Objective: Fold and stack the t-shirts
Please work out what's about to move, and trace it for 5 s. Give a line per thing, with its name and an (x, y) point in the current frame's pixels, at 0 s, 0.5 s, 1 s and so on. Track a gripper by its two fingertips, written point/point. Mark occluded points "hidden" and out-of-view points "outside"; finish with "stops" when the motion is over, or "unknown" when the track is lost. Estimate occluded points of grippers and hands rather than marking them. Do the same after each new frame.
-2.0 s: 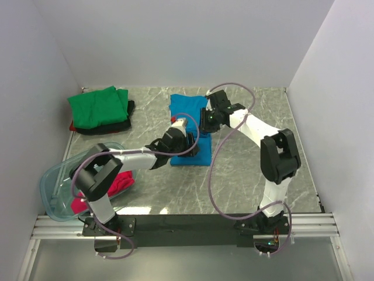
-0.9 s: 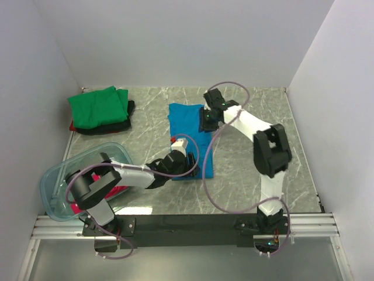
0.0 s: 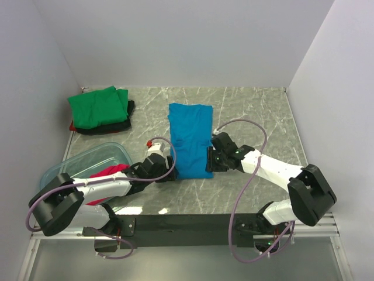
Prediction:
blue t-shirt: (191, 142) (191, 142) (191, 142) (189, 149) (187, 155) (188, 169) (189, 179) (188, 175) (188, 167) (189, 163) (188, 162)
robot's left gripper: (165, 174)/(178, 173) (165, 174)/(178, 173) (169, 172)/(177, 172) (174, 175)/(174, 175) (172, 188)/(172, 188) (172, 204)/(172, 204) (174, 217)/(174, 217) (177, 200)/(177, 200) (176, 178)/(176, 178) (171, 162)/(171, 162) (168, 158)/(168, 158)
robot's right gripper: (206, 170)/(212, 170) (207, 174)/(213, 175) (206, 175)/(212, 175) (207, 176)/(207, 176) (208, 186)/(208, 186) (210, 203)/(210, 203) (212, 211)/(212, 211) (209, 192)/(209, 192) (205, 166)/(205, 166) (201, 149)/(201, 149) (198, 145)/(198, 145)

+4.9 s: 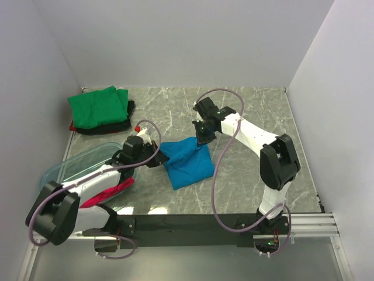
blue t-shirt: (188, 162) (187, 158) (187, 157) (186, 154) (186, 153) (186, 152) (186, 152) (186, 152) (184, 152) (178, 148) (156, 121)
robot's left gripper: (169, 159)/(169, 159) (164, 152)/(168, 151) (152, 138)/(163, 135) (153, 155)/(164, 152) (153, 162)/(164, 159) (160, 167)/(170, 163) (164, 168)/(174, 163) (172, 163)/(181, 158) (179, 158)/(183, 157) (175, 152)/(176, 152) (152, 120)/(153, 120)
robot's right gripper: (199, 145)/(199, 145) (196, 137)/(199, 137) (195, 132)/(205, 131) (183, 147)/(192, 146) (195, 128)/(205, 128) (200, 142)/(210, 142) (204, 152)/(204, 152) (203, 152)/(203, 152) (196, 156)/(196, 156) (196, 158)/(196, 158) (200, 161)/(200, 161)

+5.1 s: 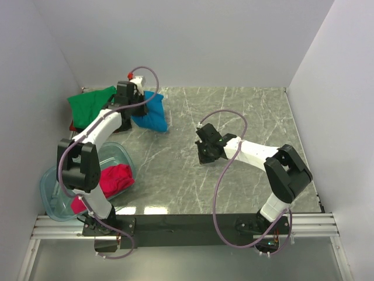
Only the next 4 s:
blue t-shirt: (148, 112) (132, 85) (112, 92) (102, 98) (98, 103) (96, 105) stops
robot's left gripper: (147, 111)/(148, 111) (129, 85)/(130, 85) (107, 91)/(108, 91) (95, 100)/(95, 100) (90, 110)/(93, 108) (73, 117)/(90, 106) (79, 118)/(98, 107) (120, 136)/(140, 130) (130, 141)/(149, 137)
robot's right gripper: (201, 162)/(201, 162) (199, 163)/(199, 163) (199, 163)/(199, 163) (199, 164)/(199, 164) (200, 165)/(200, 165) (200, 165)/(200, 165) (200, 163)/(200, 163) (212, 137)/(221, 137) (231, 131)/(246, 133)

